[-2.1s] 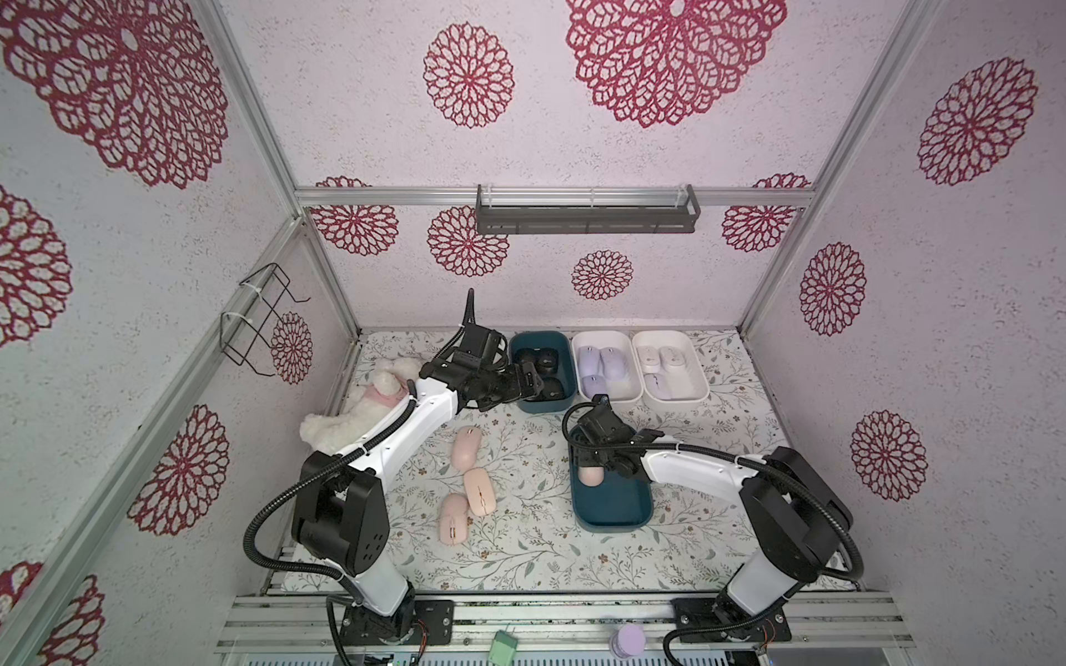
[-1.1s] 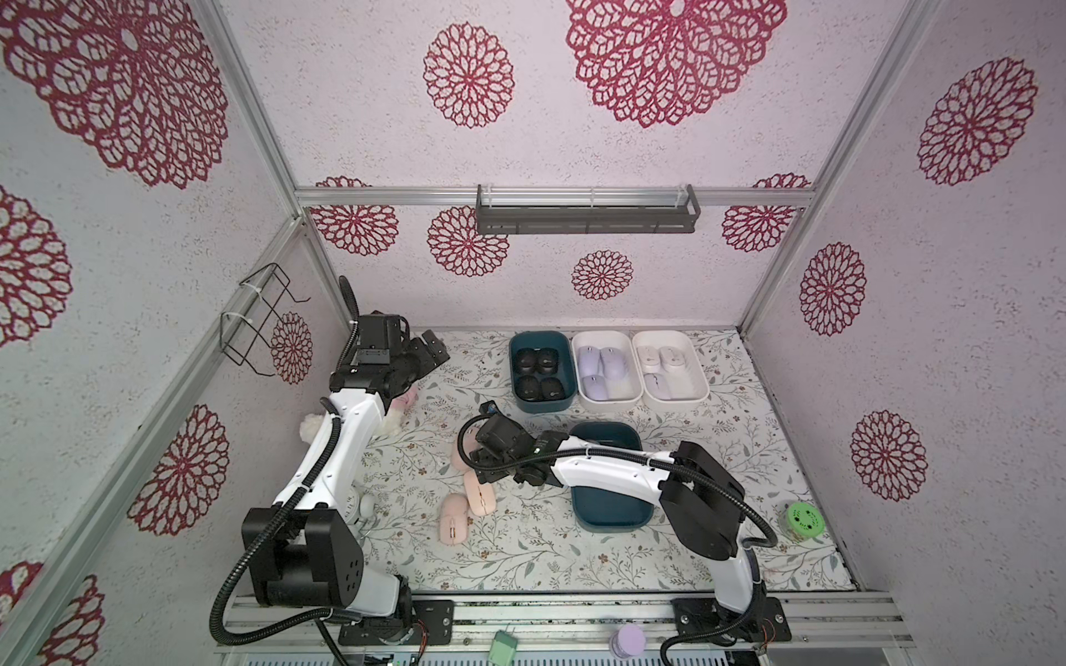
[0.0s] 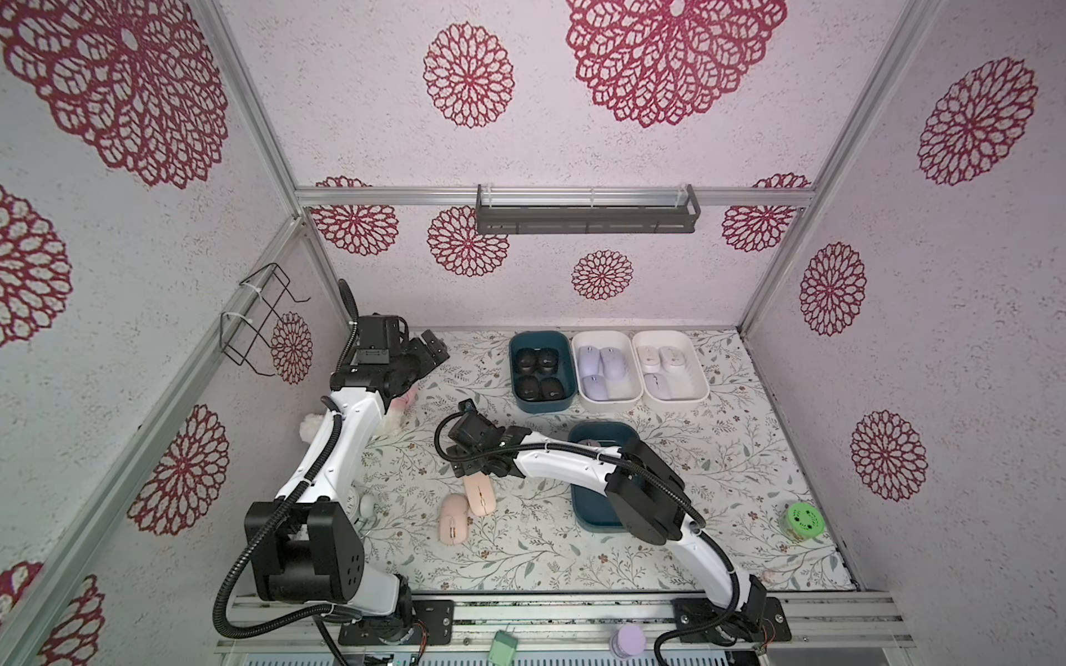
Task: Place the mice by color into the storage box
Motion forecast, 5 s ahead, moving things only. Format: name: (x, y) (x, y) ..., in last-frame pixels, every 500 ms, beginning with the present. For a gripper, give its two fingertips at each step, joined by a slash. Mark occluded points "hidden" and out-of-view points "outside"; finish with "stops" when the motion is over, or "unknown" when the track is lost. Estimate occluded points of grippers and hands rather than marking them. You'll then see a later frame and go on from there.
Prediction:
robot's left gripper: (412, 372)/(444, 346) (415, 372)/(446, 345) (417, 372)/(448, 346) (418, 372)/(449, 346) (418, 372)/(449, 346) (474, 377)/(508, 359) (487, 382)/(522, 367) (484, 382)/(520, 367) (483, 382)/(520, 367) (482, 382)/(519, 367) (432, 368)/(469, 347)
robot's right gripper: (455, 452)/(490, 439) (458, 444)/(488, 432) (464, 438)/(489, 426) (469, 440)/(490, 430) (481, 429)/(502, 420) (586, 417)/(610, 414) (608, 449)/(631, 446) (607, 452)/(631, 449) (605, 453)/(629, 450) (603, 451)/(629, 447) (526, 441)/(554, 431)

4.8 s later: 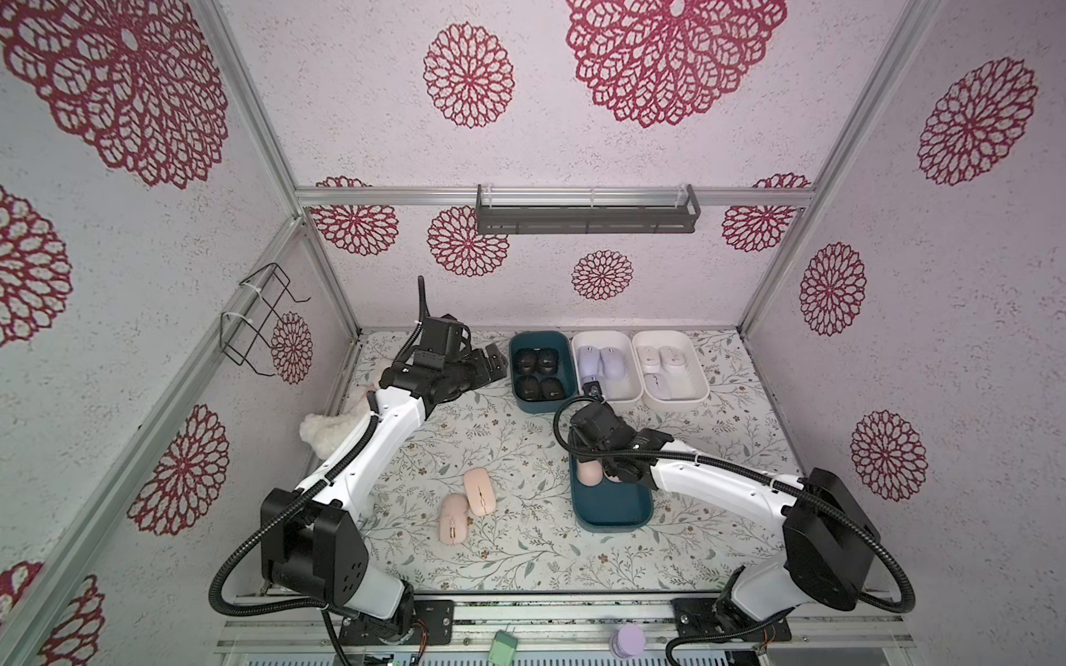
flat peach computer mouse: (480, 491) hidden hidden hidden (483, 475) (482, 473) (481, 474) (485, 473) stops
robot's left gripper: (468, 377)/(505, 362) (385, 369)/(420, 341) (383, 371)/(415, 341) (392, 372)/(422, 342) (397, 373)/(426, 343) (398, 373)/(427, 343) (402, 373)/(430, 343) (405, 372)/(434, 343) (408, 372)/(437, 343) stops
robot's right gripper: (576, 432)/(603, 427) (461, 485)/(490, 466) (451, 493)/(480, 472) (465, 497)/(492, 477) (495, 492)/(521, 472) (494, 458)/(522, 442) (476, 459)/(506, 446) (468, 472)/(496, 459) (475, 469)/(498, 459) (469, 459)/(497, 447) (475, 472)/(499, 460)

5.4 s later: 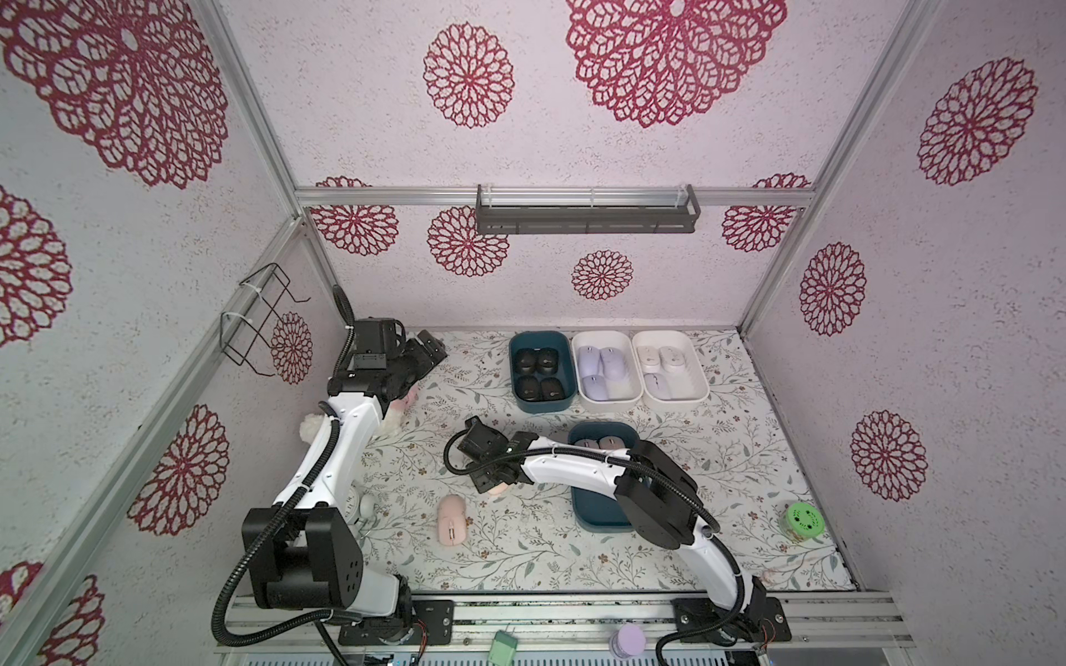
flat peach computer mouse: (491, 475) hidden hidden (603, 496) (596, 499) (595, 501) (595, 501) (595, 501) hidden (595, 501) (595, 501)
robot's left gripper: (414, 373)/(443, 345) (414, 373)/(444, 345) (468, 380)/(500, 359) (485, 387)/(518, 368) (486, 387)/(519, 368) (486, 387)/(519, 368) (486, 388)/(520, 369) (428, 369)/(462, 346) (388, 367)/(420, 338) (395, 368)/(425, 338) (426, 375)/(455, 348)
robot's right gripper: (476, 472)/(497, 461) (483, 459)/(505, 448) (565, 449)/(589, 444) (589, 488)/(613, 489) (580, 490)/(603, 492) (579, 497)/(604, 499) (579, 486)/(606, 488) (511, 469)/(542, 461) (432, 519)/(465, 495) (454, 517)/(479, 498) (503, 489)/(531, 470)

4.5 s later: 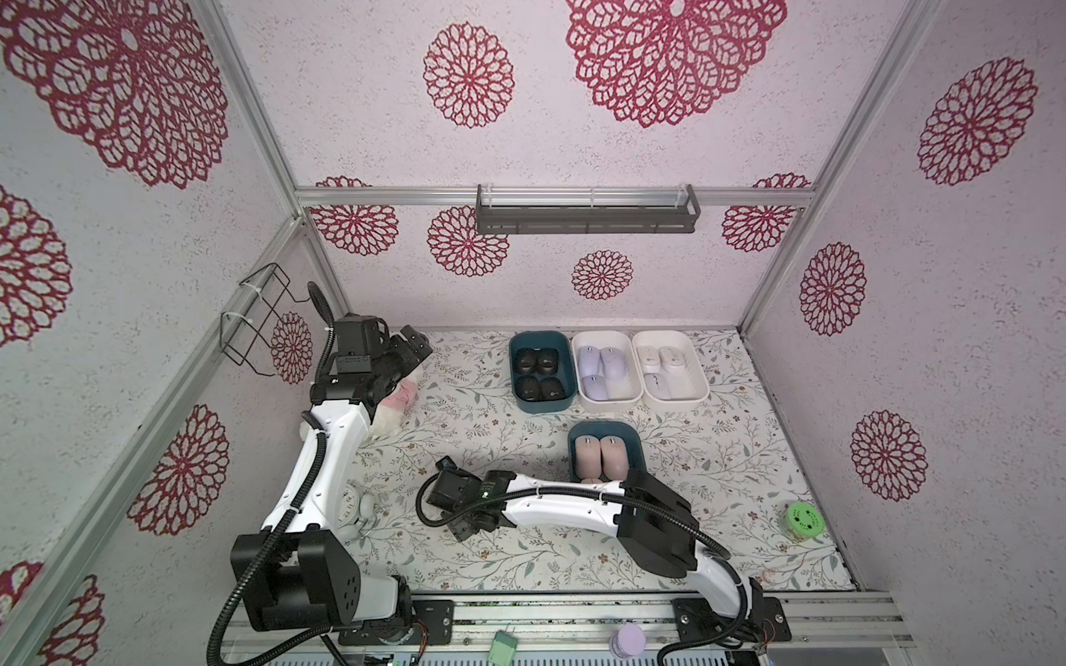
pink computer mouse: hidden hidden (480, 486) (481, 489) (480, 491) hidden hidden hidden (615, 491) (618, 496) (621, 501)
robot's left gripper: (395, 368)/(425, 338) (426, 375)/(455, 348) (434, 378)/(465, 352) (416, 371)/(448, 344) (412, 370)/(443, 343) (415, 371)/(445, 343) (419, 371)/(449, 343) (428, 371)/(459, 345) (470, 386)/(501, 365) stops
robot's right gripper: (454, 517)/(479, 498) (503, 489)/(531, 470) (487, 464)/(515, 446) (458, 458)/(490, 438) (465, 479)/(494, 456) (504, 511)/(530, 485) (504, 496)/(527, 483) (514, 469)/(537, 459) (598, 482)/(622, 477) (613, 496)/(637, 492) (610, 494)/(637, 490)

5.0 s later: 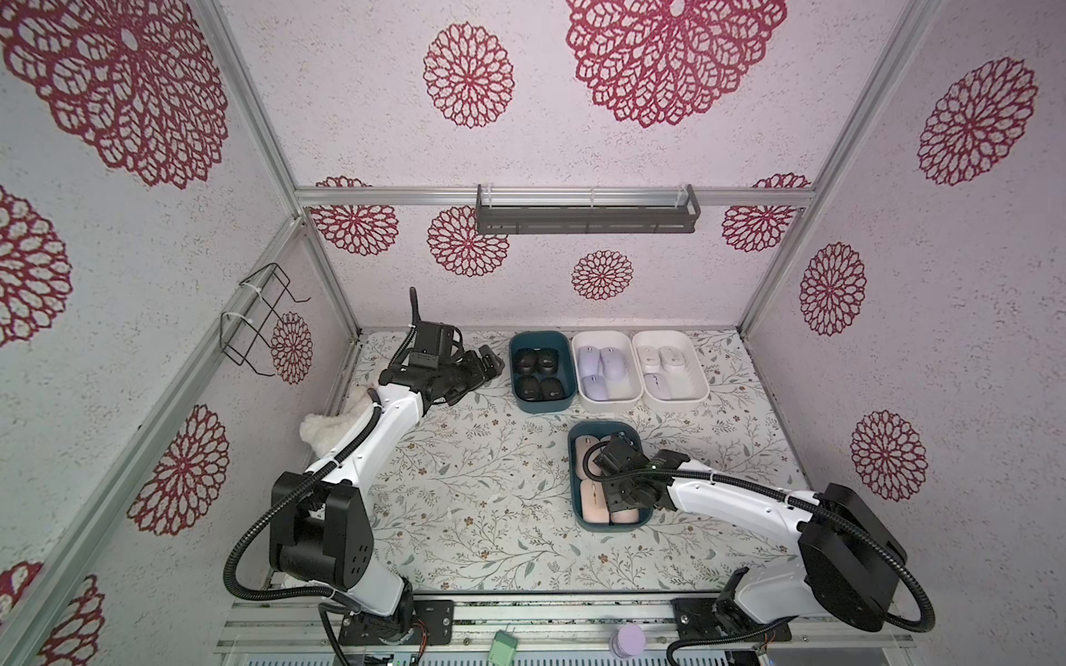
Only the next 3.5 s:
robot's left gripper: (473, 385)/(504, 364) (452, 368)/(490, 352) (419, 410)/(466, 404) (365, 428)/(409, 417) (369, 422)/(410, 412) stops
robot's right gripper: (610, 494)/(637, 490) (617, 424)/(662, 425) (666, 418)/(715, 424) (692, 410)/(741, 419) (690, 419)/(736, 426) (695, 426)/(740, 432) (692, 421)/(734, 427) (691, 421)/(733, 427)

